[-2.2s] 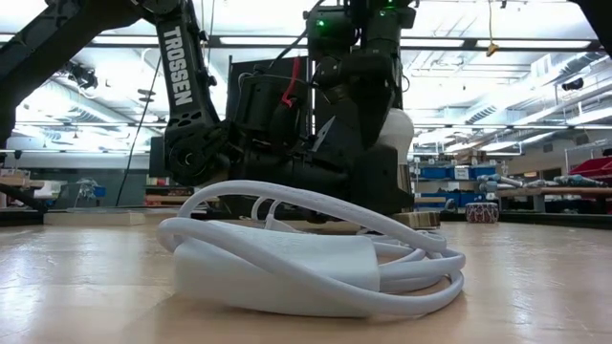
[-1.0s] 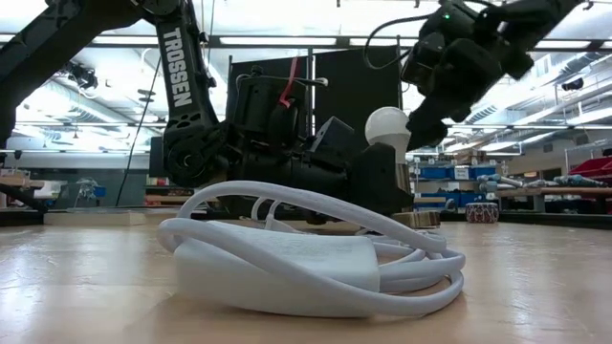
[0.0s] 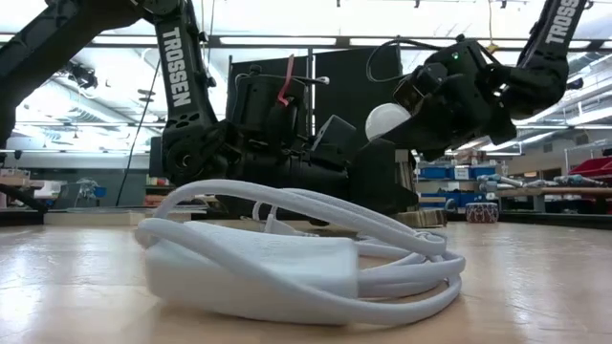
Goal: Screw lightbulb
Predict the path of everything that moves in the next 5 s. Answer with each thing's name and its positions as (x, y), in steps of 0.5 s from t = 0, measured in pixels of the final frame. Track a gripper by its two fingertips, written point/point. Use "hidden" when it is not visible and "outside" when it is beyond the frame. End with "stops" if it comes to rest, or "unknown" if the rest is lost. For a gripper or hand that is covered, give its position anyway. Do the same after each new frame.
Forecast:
white light bulb: (390, 132) (409, 122) (414, 117) (409, 115) (408, 118) (410, 123) (407, 123) (391, 131) (388, 136) stops
metal lamp base with socket: (401, 203) (420, 204) (427, 204) (428, 200) (425, 201) (421, 204) (418, 204) (400, 204) (392, 205) stops
coiled white power cord with switch: (295, 262) (220, 278) (170, 281) (165, 281) (169, 281) (177, 281) (184, 280) (231, 266) (264, 257) stops
robot's left gripper: (396, 212)/(415, 207) (417, 210)/(432, 206) (427, 209)/(439, 204) (426, 205)/(439, 201) (420, 211)/(435, 208) (417, 212)/(432, 208) (415, 213)/(430, 209) (396, 212)/(415, 210) (385, 212)/(404, 211) stops
robot's right gripper: (376, 143)/(357, 161) (406, 120)/(368, 142) (407, 127)/(365, 140) (398, 136)/(371, 145) (406, 140)/(375, 155) (398, 123)/(362, 139) (391, 124)/(364, 137) (363, 138)/(353, 149) (354, 148)/(361, 153) (354, 145)/(365, 153) (364, 144)/(366, 157)

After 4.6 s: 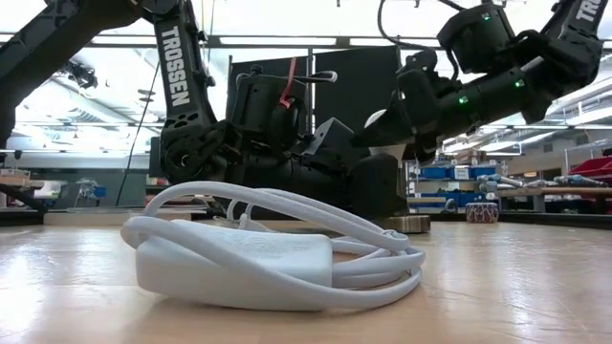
white light bulb: (386, 135) (386, 135) (386, 135) (390, 133) (400, 131) stops
metal lamp base with socket: (389, 205) (389, 205) (390, 205) (395, 205) (404, 205) stops
coiled white power cord with switch: (267, 256) (267, 256) (267, 256) (257, 258) (238, 262) (236, 262) (236, 262) (236, 262) (237, 261) (240, 260) (242, 260)
robot's left gripper: (383, 211)/(403, 210) (383, 211)/(403, 210) (383, 210)/(403, 209) (387, 211)/(407, 209) (400, 214)/(418, 211) (401, 213)/(419, 211) (401, 212)/(419, 210) (399, 211)/(417, 209) stops
robot's right gripper: (352, 142)/(362, 154) (371, 144)/(370, 156) (396, 139)/(375, 148) (413, 157)/(372, 162) (428, 157)/(376, 158) (422, 158)/(373, 158) (417, 156)/(374, 158) (412, 156)/(377, 160) (389, 154)/(379, 162) (384, 154)/(386, 164) (362, 100)/(366, 122)

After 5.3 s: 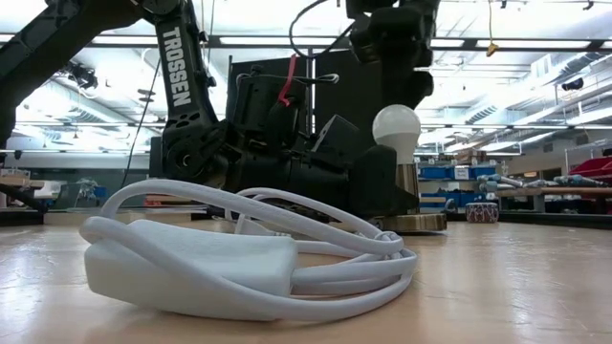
robot's right gripper: (387, 104)/(396, 124) (383, 94)/(393, 120) (387, 120)/(393, 137) (389, 150)/(401, 164) (380, 162)/(392, 173) (383, 158)/(389, 172) (387, 162)/(386, 171) (405, 167)/(384, 170) (411, 170)/(371, 164) (409, 168)/(366, 164) (409, 139)/(372, 147)

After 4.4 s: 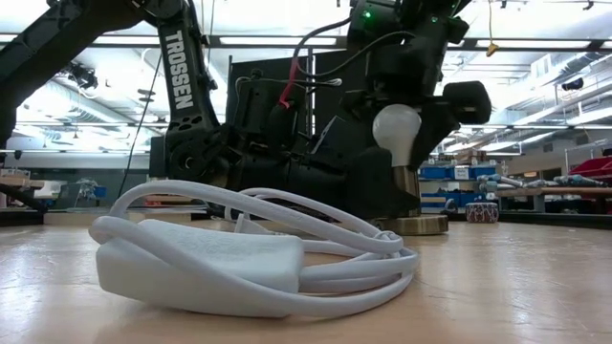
coiled white power cord with switch: (248, 258) (241, 259) (235, 261) (233, 261) (233, 261) (232, 261) (232, 261) (230, 262) stops
robot's right gripper: (409, 169)/(368, 163) (412, 151)/(370, 154) (402, 126)/(397, 148) (382, 142)/(407, 161) (378, 150)/(406, 163) (382, 151)/(402, 162) (403, 148)/(389, 159) (422, 153)/(376, 152) (414, 153)/(369, 151) (386, 130)/(376, 147) (389, 144)/(411, 161)

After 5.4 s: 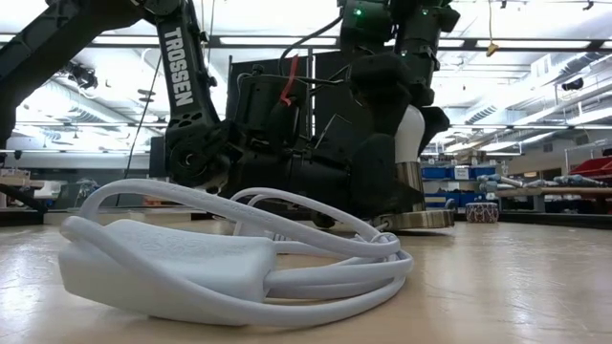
robot's right gripper: (381, 153)/(405, 168) (390, 155)/(403, 167) (404, 153)/(392, 165) (405, 154)/(364, 151) (394, 149)/(353, 148) (362, 114)/(371, 133) (385, 139)/(405, 153) (390, 154)/(406, 165) (391, 152)/(388, 162) (400, 152)/(370, 156) (405, 155)/(364, 152)

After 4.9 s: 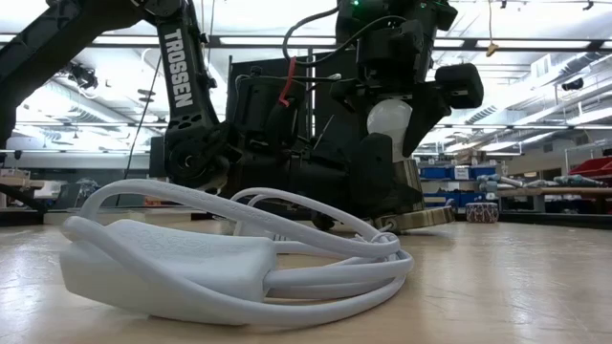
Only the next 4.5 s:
white light bulb: (392, 128) (394, 128) (395, 128) (397, 130) (400, 131) (403, 132) (406, 132) (408, 133) (407, 132) (404, 131)
robot's right gripper: (403, 154)/(363, 152) (397, 128)/(365, 136) (388, 131)/(396, 144) (377, 147)/(405, 161) (378, 159)/(406, 172) (388, 160)/(409, 174) (392, 160)/(408, 173) (401, 160)/(408, 173) (411, 155)/(387, 164) (414, 162)/(375, 160)

